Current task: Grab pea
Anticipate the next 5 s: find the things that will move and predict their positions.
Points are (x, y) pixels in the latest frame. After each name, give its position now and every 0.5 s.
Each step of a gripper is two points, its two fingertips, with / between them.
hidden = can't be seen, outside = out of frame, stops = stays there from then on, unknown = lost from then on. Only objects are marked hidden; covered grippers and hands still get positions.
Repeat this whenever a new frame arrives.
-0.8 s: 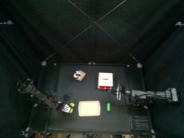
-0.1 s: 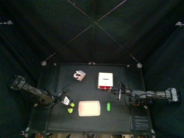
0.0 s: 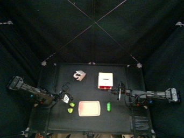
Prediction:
robot's left gripper: (71, 98)/(75, 101) (76, 89)/(78, 94) (76, 87)/(78, 92) (77, 86)/(78, 92) (77, 86)/(78, 92) stops
robot's right gripper: (109, 91)/(109, 91) (109, 91)/(109, 91) (108, 94)/(108, 94) (104, 97)/(104, 97) (106, 102)/(106, 102) (108, 103)/(108, 103) (109, 104)/(111, 104) (106, 105)/(111, 104) (105, 105)/(111, 105) (106, 106)/(111, 106) (105, 107)/(110, 107)

